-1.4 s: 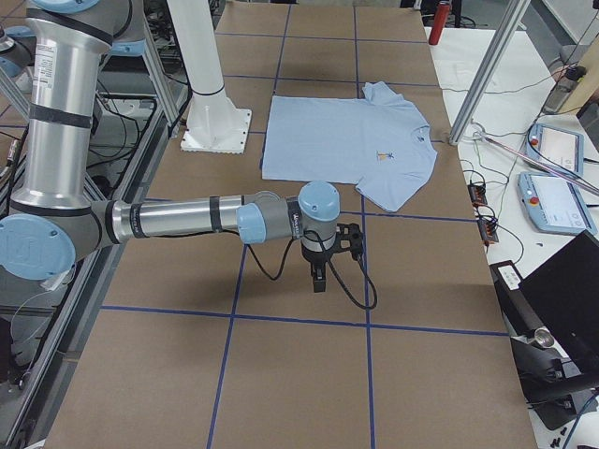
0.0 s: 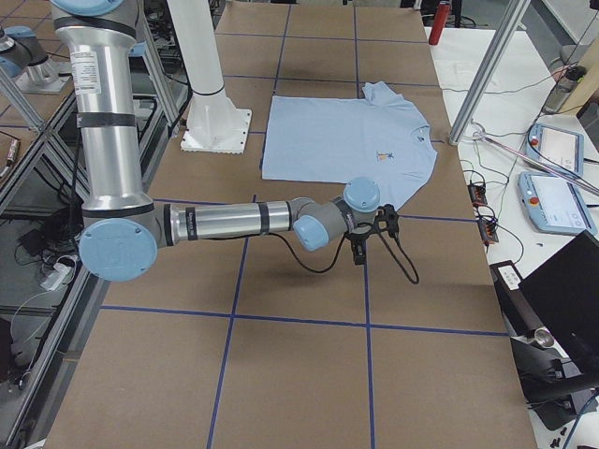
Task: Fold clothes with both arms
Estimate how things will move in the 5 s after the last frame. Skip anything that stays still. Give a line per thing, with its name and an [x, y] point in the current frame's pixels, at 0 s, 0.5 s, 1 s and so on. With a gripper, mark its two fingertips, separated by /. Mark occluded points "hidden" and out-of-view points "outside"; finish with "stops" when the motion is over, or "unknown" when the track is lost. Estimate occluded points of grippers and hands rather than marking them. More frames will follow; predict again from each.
robot's left gripper: [349, 4]/[344, 8] [348, 4]/[343, 8] [348, 4]/[343, 7] [347, 4]/[342, 7] [348, 4]/[342, 7] [348, 3]/[343, 7] [349, 3]/[343, 7] [354, 18]/[350, 22] [369, 57]/[369, 63] [379, 72]/[381, 78] [377, 80]/[377, 85]
robot's right gripper: [352, 232]/[356, 259] [378, 201]/[375, 223] [387, 200]/[384, 220] [389, 200]/[387, 217] [392, 209]/[392, 209] [388, 175]/[388, 175] [389, 152]/[389, 152] [378, 123]/[375, 137] [348, 123]/[345, 146] [341, 128]/[337, 151] [340, 130]/[336, 153]

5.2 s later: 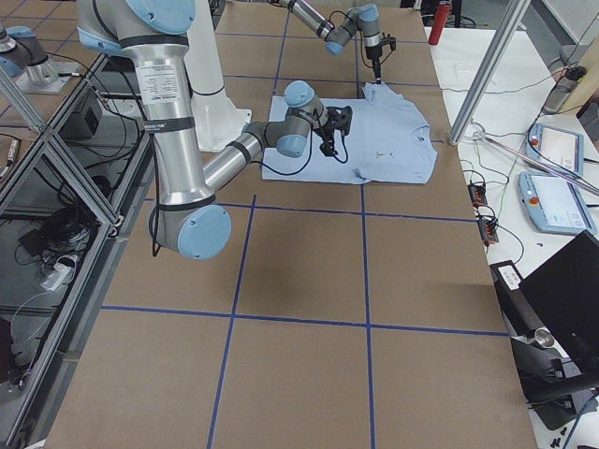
robot's left gripper: [377, 82]/[378, 87] [379, 83]/[379, 87] [379, 86]/[379, 86] [379, 86]/[380, 86] [371, 105]/[372, 105] [375, 113]/[375, 113] [376, 112]/[379, 114] [350, 95]/[354, 96] [340, 83]/[343, 83] stops
robot's right gripper: [340, 131]/[336, 153] [340, 131]/[336, 154] [340, 132]/[336, 155] [340, 131]/[336, 154] [340, 133]/[336, 155] [339, 134]/[335, 156] [336, 133]/[331, 155] [298, 133]/[290, 153] [268, 150]/[257, 167] [264, 167]/[254, 181] [264, 172]/[257, 182]

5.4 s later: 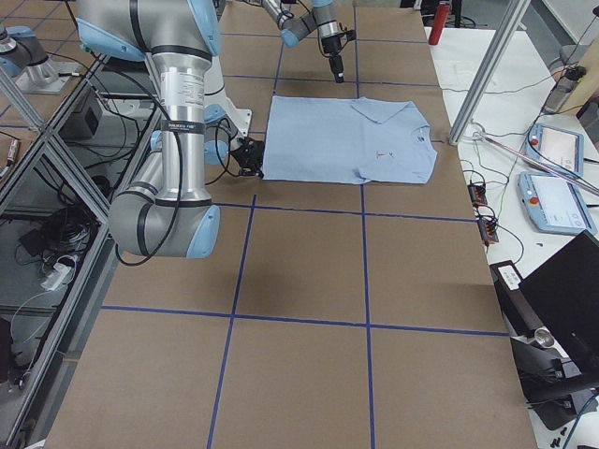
light blue T-shirt: [348, 140] [348, 140] [348, 140] [348, 140] [348, 140] [348, 140] [348, 140] [346, 139] [335, 138] [346, 139] [360, 140]
robot's left gripper: [338, 85]/[341, 85] [321, 85]/[324, 85] [293, 87]/[296, 90] [281, 92]/[284, 96] [275, 96]/[278, 100] [274, 98]/[276, 101] [273, 101]/[273, 101] [269, 99]/[269, 99] [258, 90]/[258, 90] [292, 89]/[292, 89] [345, 89]/[345, 89]
robot's right gripper: [263, 176]/[261, 178] [265, 167]/[265, 167] [266, 164]/[266, 164] [266, 165]/[266, 165] [265, 166]/[265, 166] [265, 166]/[265, 166] [265, 166]/[265, 166] [260, 164]/[260, 164] [248, 156]/[248, 156] [291, 149]/[291, 149] [349, 157]/[349, 157]

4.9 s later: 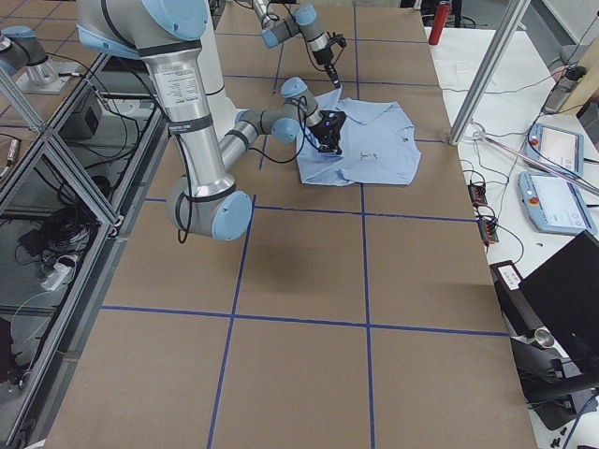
light blue T-shirt: [358, 140] [368, 141] [371, 141] [373, 141] [373, 141] [373, 141] [373, 141] [373, 141] [373, 141] [357, 145] [331, 151]
robot's left gripper: [338, 89]/[338, 89] [371, 86]/[371, 86] [386, 90]/[386, 90] [389, 96]/[389, 96] [388, 97]/[388, 97] [390, 91]/[391, 92] [382, 81]/[383, 82] [379, 78]/[380, 79] stops
robot's right gripper: [340, 154]/[340, 154] [385, 168]/[385, 168] [402, 172]/[402, 172] [406, 174]/[406, 174] [405, 176]/[405, 176] [398, 166]/[395, 172] [355, 168]/[349, 180] [343, 171]/[336, 183] [339, 174]/[333, 185] [331, 179]/[331, 180] [295, 168]/[295, 169]

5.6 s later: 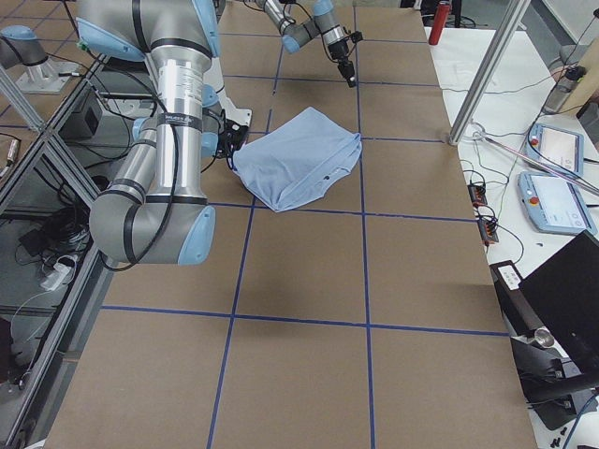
light blue T-shirt: [299, 159] [297, 159] [297, 159] [297, 159] [297, 159] [297, 159] [301, 158] [316, 152] [332, 145] [343, 141] [343, 141]
robot's left gripper: [352, 89]/[354, 89] [338, 98]/[340, 98] [324, 98]/[326, 99] [311, 106]/[314, 108] [307, 111]/[310, 113] [307, 112]/[310, 114] [314, 107]/[314, 107] [341, 96]/[341, 96] [384, 106]/[384, 106] [398, 110]/[398, 110] [379, 100]/[381, 101]
robot's right gripper: [231, 156]/[230, 157] [246, 157]/[240, 170] [263, 139]/[255, 160] [289, 132]/[279, 152] [294, 131]/[284, 152] [295, 132]/[284, 152] [295, 132]/[285, 153] [296, 132]/[285, 153] [297, 129]/[286, 150] [300, 121]/[290, 143] [301, 129]/[294, 145]

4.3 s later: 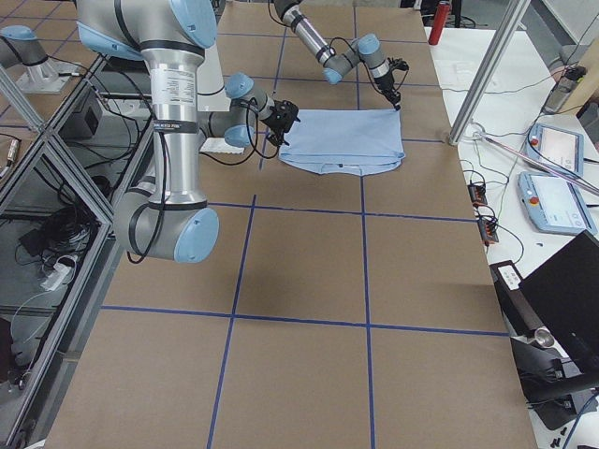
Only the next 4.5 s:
robot's left gripper: [397, 111]/[397, 111] [383, 102]/[386, 103] [376, 99]/[378, 100] [375, 100]/[378, 100] [374, 100]/[377, 101] [373, 100]/[376, 101] [373, 101]/[375, 102] [372, 101]/[375, 102] [372, 100]/[375, 101] [365, 92]/[368, 92]
robot's right gripper: [298, 122]/[288, 144] [303, 124]/[294, 143] [295, 135]/[293, 149] [293, 143]/[294, 153] [295, 149]/[295, 149] [295, 151]/[295, 151] [292, 157]/[292, 157] [290, 158]/[290, 158] [289, 145]/[289, 154] [289, 143]/[282, 156]

